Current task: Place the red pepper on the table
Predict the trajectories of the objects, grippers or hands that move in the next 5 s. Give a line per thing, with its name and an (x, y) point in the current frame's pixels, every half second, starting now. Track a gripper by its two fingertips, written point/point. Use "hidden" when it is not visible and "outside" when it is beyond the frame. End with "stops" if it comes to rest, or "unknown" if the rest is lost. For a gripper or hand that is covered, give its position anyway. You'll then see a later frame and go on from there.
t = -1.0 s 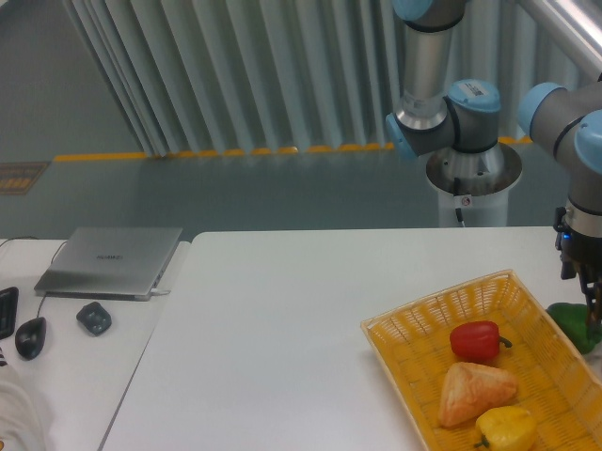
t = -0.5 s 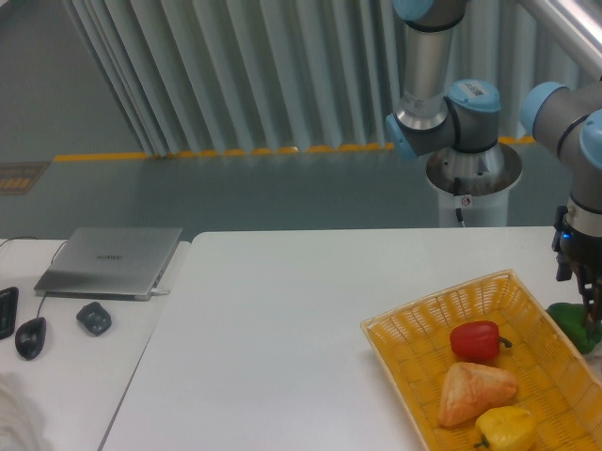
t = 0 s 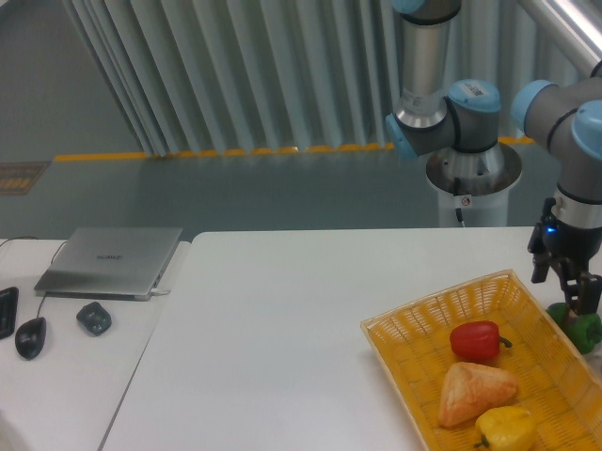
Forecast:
red bell pepper: (476, 341) (476, 341) (476, 341) (476, 341) (476, 341) (476, 341) (487, 335) (538, 301) (591, 265) hidden hidden
gripper: (569, 326)/(541, 287) (525, 321)/(499, 283) (494, 331)/(473, 293) (485, 343)/(467, 304) (482, 352)/(466, 312) (481, 358)/(466, 319) (481, 351)/(475, 334) (530, 317)/(521, 300) (600, 274)/(594, 257) outside outside

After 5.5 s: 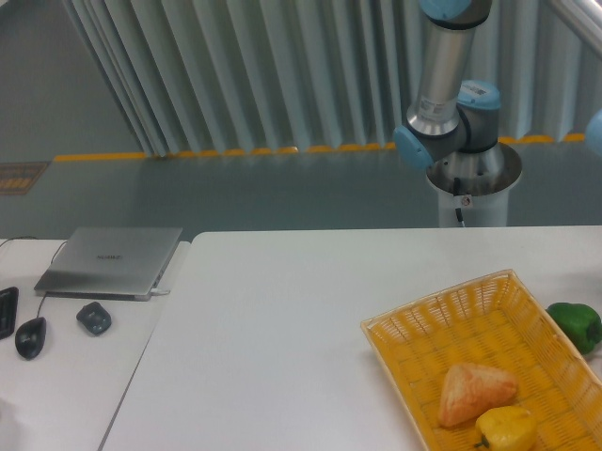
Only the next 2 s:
gripper: outside outside outside outside outside/(591, 281)

